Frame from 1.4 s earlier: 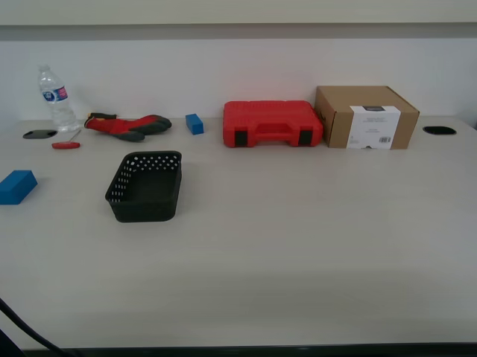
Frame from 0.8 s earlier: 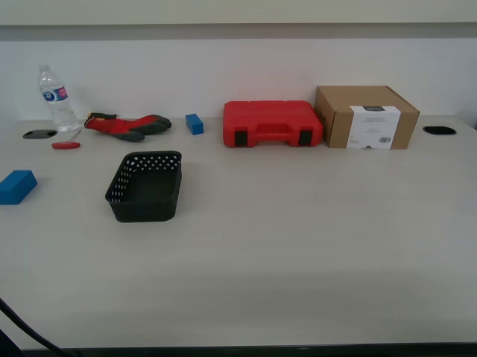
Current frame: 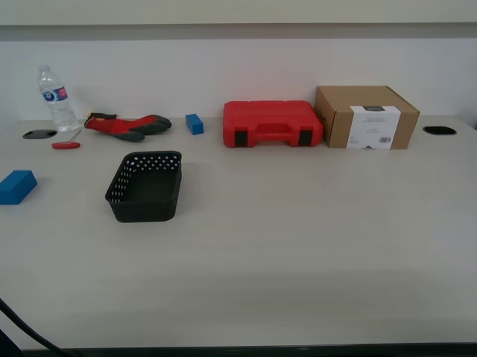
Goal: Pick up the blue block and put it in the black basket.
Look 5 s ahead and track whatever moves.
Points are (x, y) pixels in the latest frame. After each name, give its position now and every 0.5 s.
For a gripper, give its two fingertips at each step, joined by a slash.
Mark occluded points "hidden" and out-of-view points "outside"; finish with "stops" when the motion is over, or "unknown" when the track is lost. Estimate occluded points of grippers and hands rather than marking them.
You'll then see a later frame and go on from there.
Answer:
blue block: (16, 187) (16, 187) (16, 187) (21, 177) (31, 161) (40, 144) (80, 166) (102, 183) (97, 188) (110, 182) (150, 161)
robot's left gripper: outside (43, 143)/(43, 143) outside outside/(17, 180) (23, 196)/(39, 193) (42, 156)/(58, 154) (92, 166)/(106, 164) (104, 173)/(134, 167) (93, 169)/(106, 170) (99, 196)/(113, 196) (144, 158)/(159, 160)

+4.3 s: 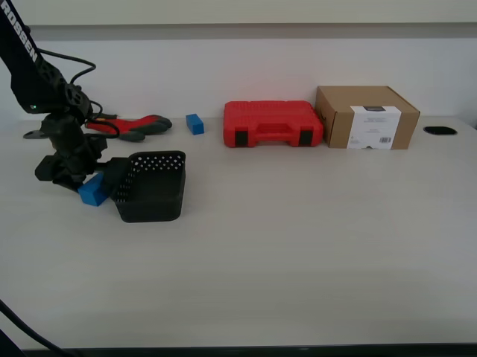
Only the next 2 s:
blue block: (96, 189) (136, 168) (155, 170) (164, 182) (168, 189)
robot's left gripper: (91, 199)/(117, 200) (107, 128)/(122, 130) (167, 183)/(180, 185) (165, 174)/(176, 174) (169, 161)/(169, 161)

